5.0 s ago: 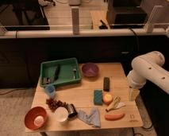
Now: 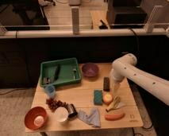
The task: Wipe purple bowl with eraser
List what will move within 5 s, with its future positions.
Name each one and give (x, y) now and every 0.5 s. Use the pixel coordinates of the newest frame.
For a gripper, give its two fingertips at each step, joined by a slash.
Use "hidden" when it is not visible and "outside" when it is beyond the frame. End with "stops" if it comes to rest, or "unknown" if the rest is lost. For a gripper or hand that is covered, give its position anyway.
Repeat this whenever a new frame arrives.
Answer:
black rectangular eraser: (106, 84) (106, 84) (106, 84) (106, 84) (106, 84) (105, 82) (105, 81) (104, 80) (103, 78) (102, 77) (102, 75)
robot's right gripper: (112, 90)/(108, 74) (113, 90)/(109, 74) (113, 90)/(109, 75) (114, 88)/(105, 74) (113, 88)/(100, 78) (109, 87)/(101, 81) (105, 84)/(104, 83) (105, 82)/(104, 81) (104, 78)/(102, 77) (102, 76)/(101, 75) (101, 74)/(99, 73)

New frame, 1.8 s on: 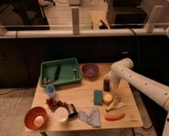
black rectangular eraser: (106, 84) (106, 83) (105, 81) (104, 80) (103, 79) (103, 77) (102, 76) (101, 75) (100, 74) (99, 73) (98, 72)
robot's right gripper: (114, 88)/(102, 77) (111, 87)/(100, 80) (107, 85)/(103, 83) (106, 83)/(105, 82) (105, 80)/(104, 79) (104, 76)/(102, 75) (101, 75)/(100, 74) (99, 73)/(98, 72) (97, 71)/(96, 71) (96, 70)/(95, 69) (95, 67)/(94, 67)

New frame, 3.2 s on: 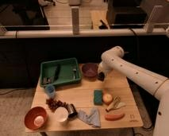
black rectangular eraser: (102, 75) (101, 74) (100, 73) (99, 72) (98, 71) (97, 70) (96, 69) (95, 68) (94, 67) stops
robot's right gripper: (101, 74)/(99, 73) (98, 72)/(97, 72) (97, 71)/(96, 70) (96, 69)/(95, 68) (95, 67)/(93, 66) (93, 66)/(92, 66) (93, 66)/(91, 66) (92, 66)/(91, 66) stops

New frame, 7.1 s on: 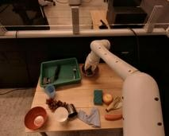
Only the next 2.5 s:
black rectangular eraser: (89, 71) (92, 69) (94, 68) (93, 68) (90, 69) (87, 70)
robot's right gripper: (86, 69)/(85, 69) (90, 69)/(89, 69) (92, 68)/(91, 68) (89, 68)/(89, 68) (84, 69)/(83, 69) (84, 69)/(83, 69)

